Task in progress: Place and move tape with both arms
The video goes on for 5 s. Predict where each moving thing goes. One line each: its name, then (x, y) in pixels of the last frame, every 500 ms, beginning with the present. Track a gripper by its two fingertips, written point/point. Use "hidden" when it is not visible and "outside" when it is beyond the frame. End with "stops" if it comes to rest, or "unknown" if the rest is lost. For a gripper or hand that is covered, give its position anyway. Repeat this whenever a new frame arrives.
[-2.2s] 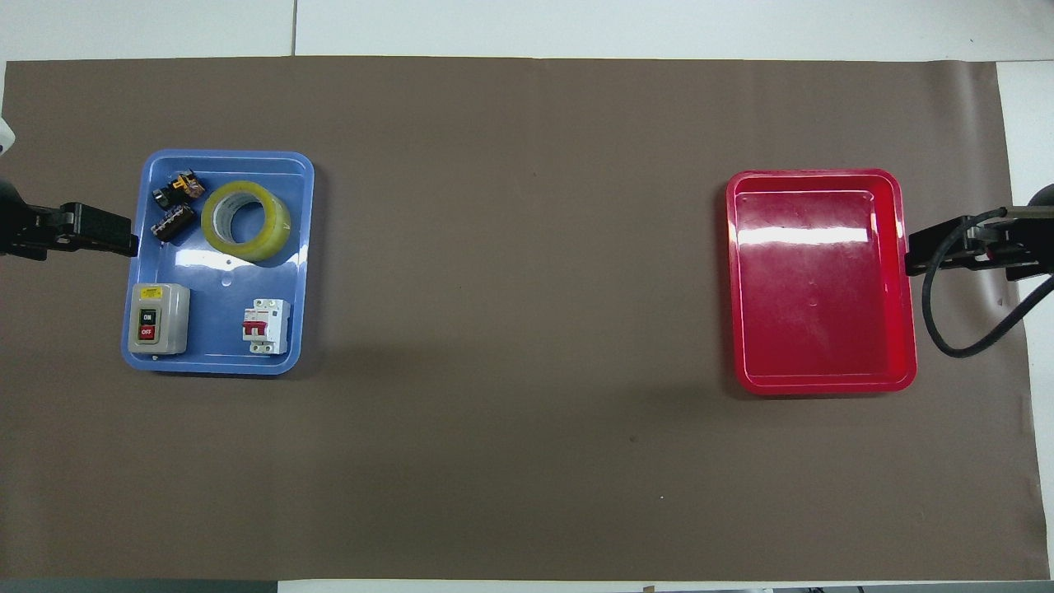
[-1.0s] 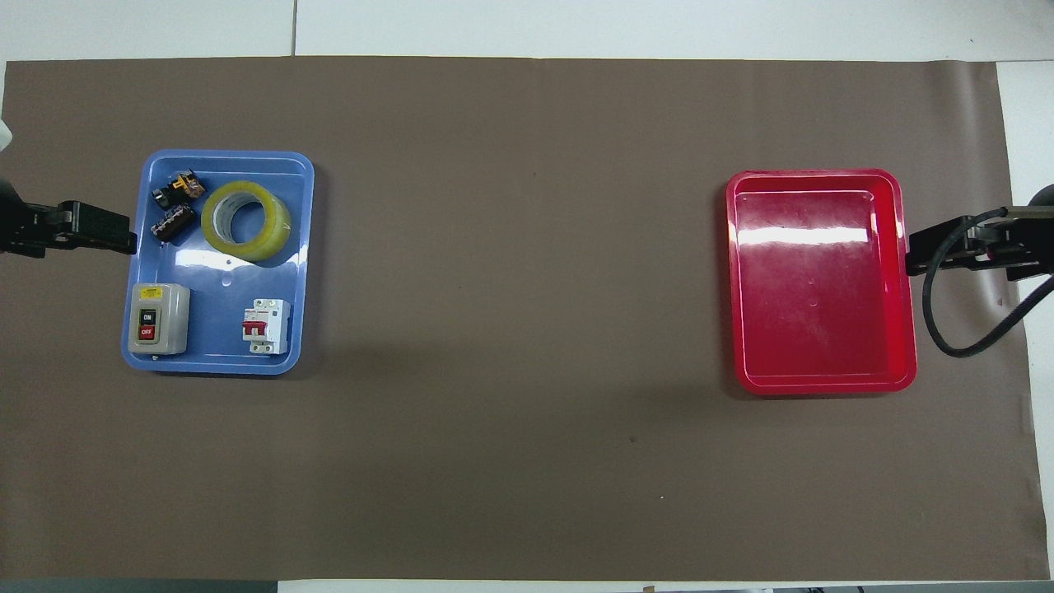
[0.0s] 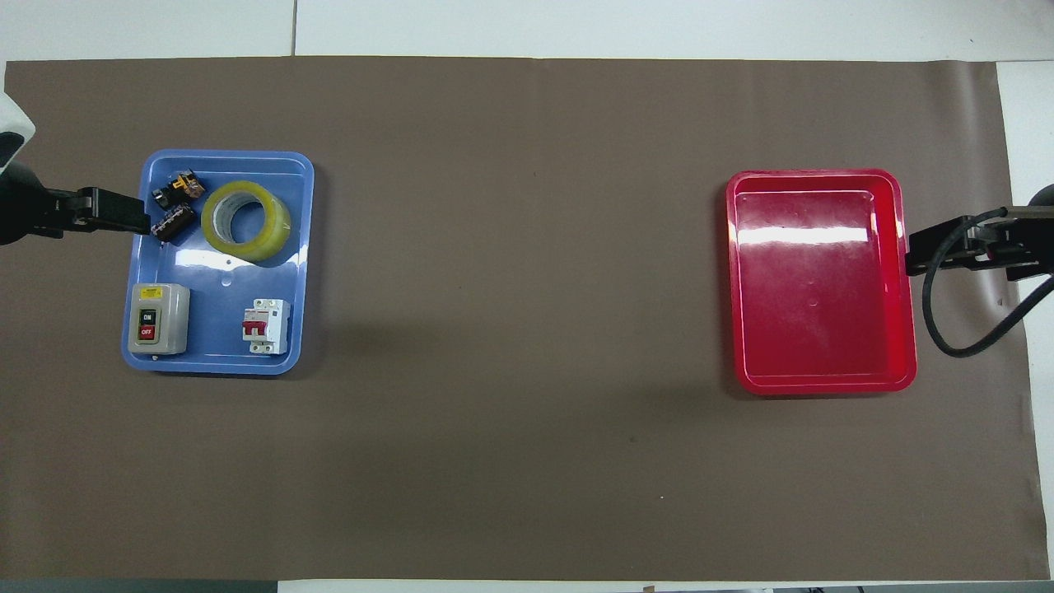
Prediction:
yellow tape roll: (245, 221) (245, 221) (245, 221) (245, 221) (245, 221) (243, 223) (286, 227) (399, 247) (490, 273) (507, 280) (507, 280)
robot's left gripper: (140, 220)/(57, 225) (186, 206)/(116, 211) (216, 202)/(153, 207) (228, 208)/(169, 214) (237, 218)/(186, 223) (222, 223)/(209, 224) (226, 222)/(212, 224) (386, 254)/(373, 258) (476, 279)/(464, 283) (486, 283)/(469, 289) (473, 250)/(416, 274)

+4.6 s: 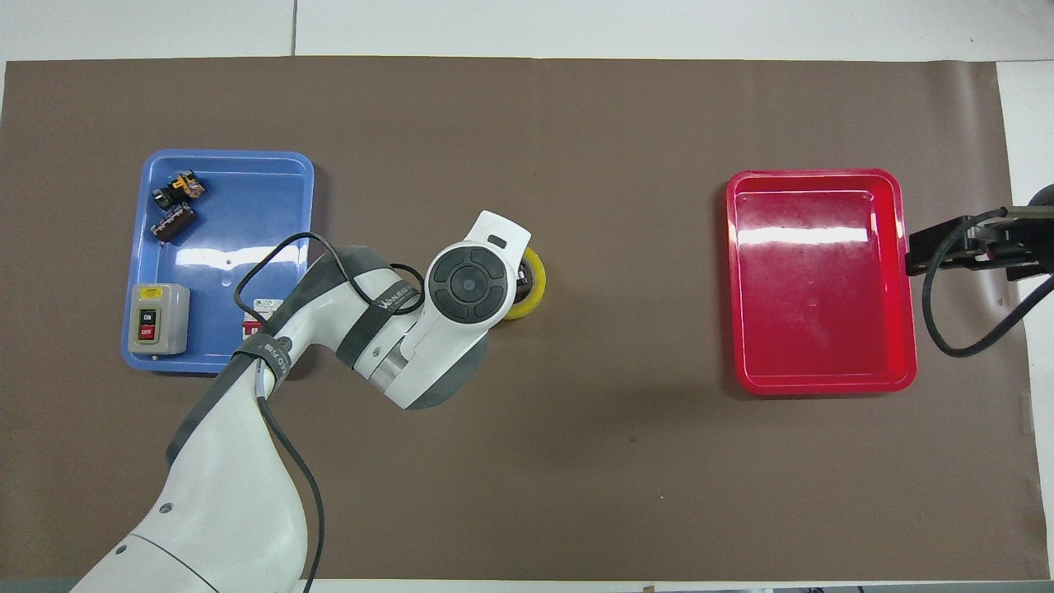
yellow tape roll: (507, 280) (507, 280) (507, 280) (507, 280) (507, 280) (507, 280) (507, 280) (515, 283) (606, 248) (710, 220) (830, 245)
robot's left gripper: (488, 282)/(466, 289) (463, 244)/(405, 269) (350, 213)/(284, 237) (198, 209)/(122, 227) (127, 221)/(44, 237) (126, 237)/(40, 250) (123, 236)/(36, 250) (122, 243)/(34, 254) (98, 250)/(10, 258) stops
robot's right gripper: (1010, 268)/(914, 263) (1010, 268)/(914, 263) (932, 248)/(843, 250) (685, 218)/(617, 229) (563, 233)/(503, 239) (571, 258)/(516, 270) (575, 265)/(522, 281) (556, 271)/(537, 277) (584, 247)/(571, 250) (754, 206)/(739, 210) (865, 231)/(853, 237)

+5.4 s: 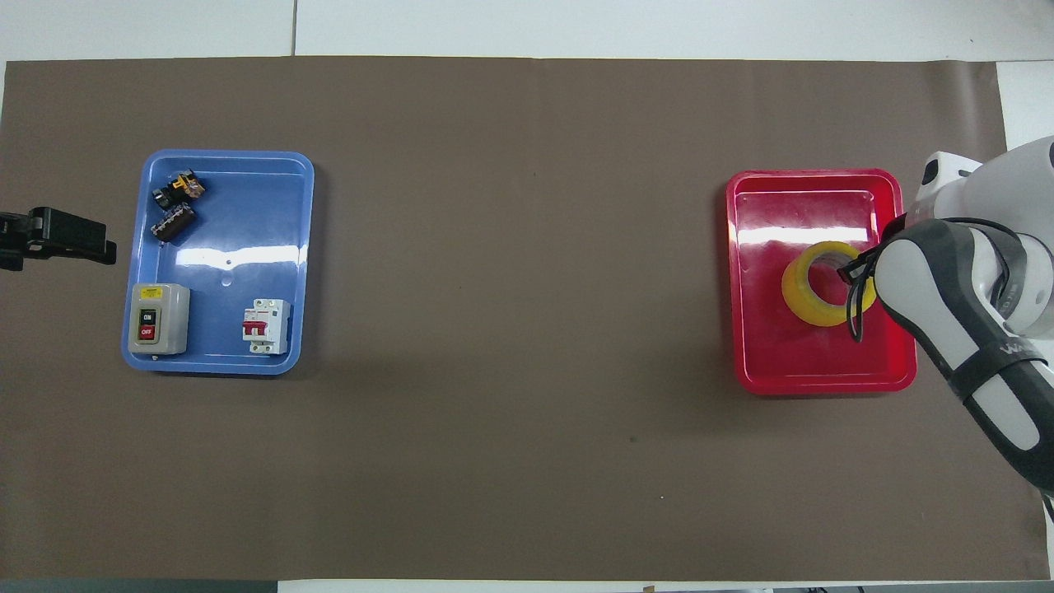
robot's right gripper: (856, 266)/(845, 272) (843, 260)/(832, 266) (846, 254)/(816, 270) (878, 227)/(817, 239) (960, 209)/(883, 199) (1049, 251)/(955, 238) (1030, 262)/(938, 246) (1030, 263)/(938, 247) (1023, 266)/(932, 252) (1022, 266)/(929, 257) (1027, 253)/(932, 249)

